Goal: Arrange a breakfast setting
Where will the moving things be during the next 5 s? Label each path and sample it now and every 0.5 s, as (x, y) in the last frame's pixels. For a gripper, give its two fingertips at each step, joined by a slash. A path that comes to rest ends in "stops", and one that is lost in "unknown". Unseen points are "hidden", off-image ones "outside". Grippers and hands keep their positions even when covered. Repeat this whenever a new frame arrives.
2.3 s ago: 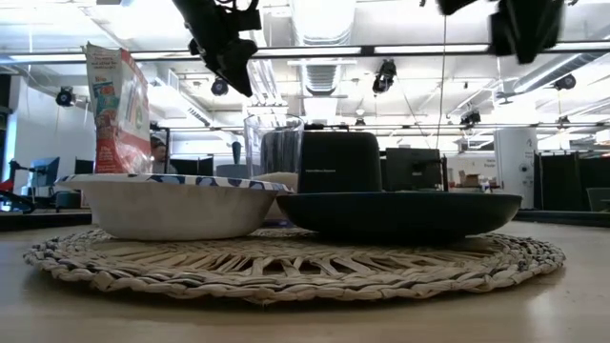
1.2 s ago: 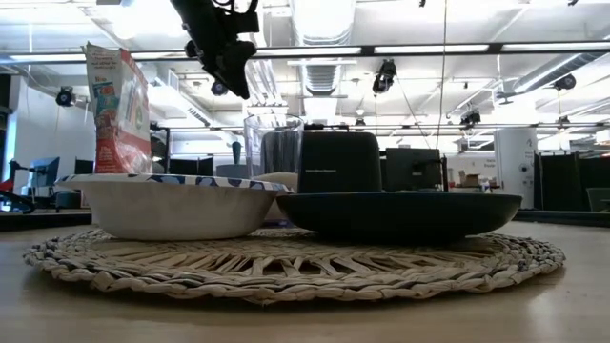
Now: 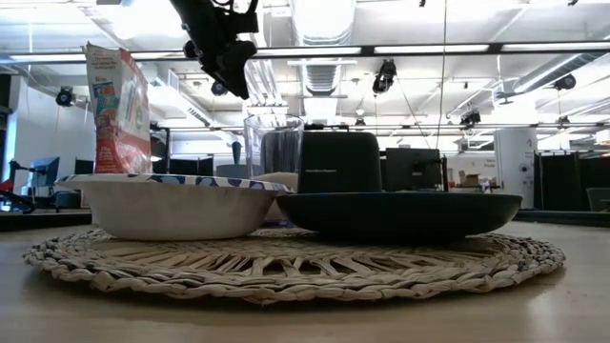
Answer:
red fruit: hidden hidden hidden hidden hidden (454, 60) (427, 91) (393, 120) (380, 136) (371, 159) (360, 168)
robot's left gripper: (239, 96)/(246, 98) (240, 95)/(247, 97) (241, 94)/(248, 96) (244, 92)/(252, 94) (247, 91)/(254, 92) stops
robot's right gripper: outside outside outside outside outside outside/(509, 9) (433, 79)/(435, 83) (399, 99)/(404, 104) (385, 114)/(392, 119) (375, 135)/(382, 139) (364, 147)/(366, 147)

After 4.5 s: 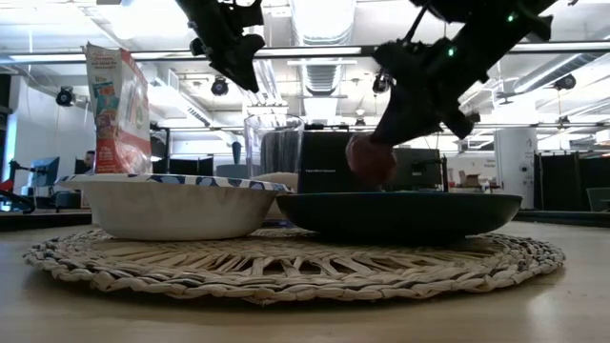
red fruit: (371, 159) (360, 168) (357, 163) (361, 172) (364, 181) (348, 183) (335, 185) (335, 190) (331, 202) stops
robot's right gripper: (375, 135)/(382, 139) (364, 147)/(366, 147) (368, 143)/(362, 136) (372, 144)/(364, 137) (378, 180)/(369, 177) (346, 162)/(337, 157) (349, 181)/(340, 177) (350, 186)/(337, 179) (351, 182)/(336, 173) (336, 144)/(322, 129) (374, 144)/(364, 131)

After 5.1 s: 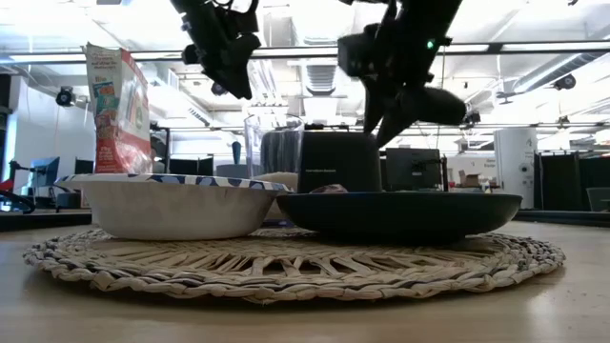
robot's left gripper: (242, 98)/(250, 98) (230, 122)/(237, 121) (224, 136)/(232, 133) (229, 148)/(237, 146) (232, 159)/(240, 158) (240, 159)/(240, 159) (238, 161)/(238, 161) (236, 162)/(241, 160) (243, 154)/(252, 151) (242, 162)/(252, 160) (249, 173)/(253, 173)
robot's right gripper: (379, 142)/(370, 131) (376, 88)/(373, 88) (371, 66)/(369, 70) (370, 75)/(368, 78) (370, 75)/(367, 77) (369, 74)/(367, 77) (369, 74)/(367, 77) (369, 75)/(367, 77) (369, 75)/(367, 78) (370, 76)/(367, 78) (373, 82)/(371, 84)

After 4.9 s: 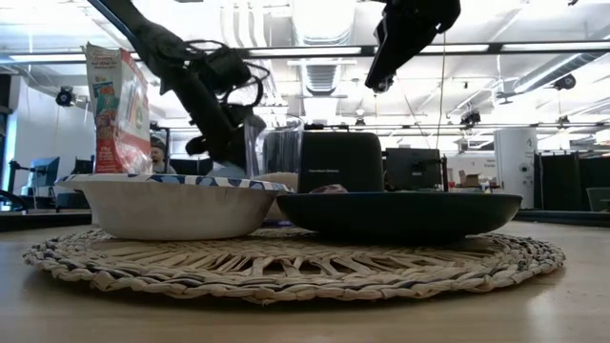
iridescent metal spoon: (240, 180) hidden hidden hidden hidden hidden hidden (228, 156) (243, 112) (250, 56) (240, 54)
black toaster: (323, 174) (323, 174) (323, 174) (323, 174) (326, 174) (331, 174) stops
robot's left gripper: (246, 179)/(252, 177) (260, 162)/(260, 162) (232, 178)/(233, 178) (225, 190)/(233, 187) (234, 220)/(240, 220) (230, 226)/(236, 227) (234, 226)/(234, 226) (246, 187)/(246, 187) (263, 112)/(263, 112) (277, 39)/(277, 39) (262, 39)/(262, 39)
robot's right gripper: (372, 80)/(370, 82) (373, 82)/(371, 84) (374, 83)/(371, 85) (374, 83)/(371, 84) (376, 85)/(374, 87) (377, 85)/(374, 87) (377, 85)/(374, 87) (380, 87)/(378, 89) (383, 89)/(380, 91) (364, 63)/(360, 71) (356, 20)/(351, 40)

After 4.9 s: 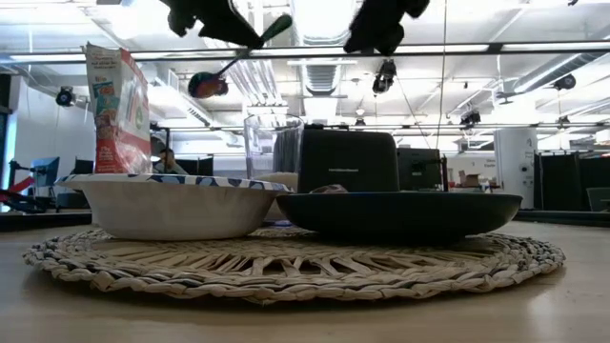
iridescent metal spoon: (239, 57) (244, 39) (248, 20) hidden hidden hidden hidden hidden hidden hidden hidden
robot's left gripper: (263, 46)/(263, 46) (251, 24)/(251, 24) (267, 31)/(267, 31) outside outside outside outside outside outside outside (283, 5)/outside
robot's right gripper: (355, 29)/(350, 45) outside/(342, 15) outside/(322, 16) (317, 8)/(321, 35) outside/(312, 5) outside outside outside outside (307, 27)/(307, 27) outside

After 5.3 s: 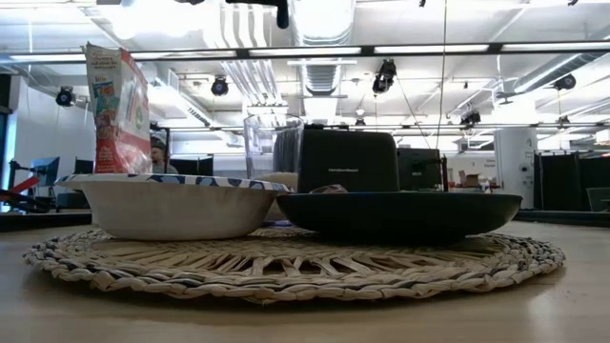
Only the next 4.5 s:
iridescent metal spoon: (282, 2) (283, 5) (289, 5) (273, 5) (257, 5) (184, 1) hidden (205, 26) (102, 48) (62, 117)
robot's left gripper: (280, 2)/outside outside outside outside outside outside outside (284, 17)/(284, 17) (154, 87)/(154, 87) (114, 145)/(114, 145)
robot's right gripper: outside outside outside outside outside outside outside outside outside/(357, 3) (366, 7)/(365, 19)

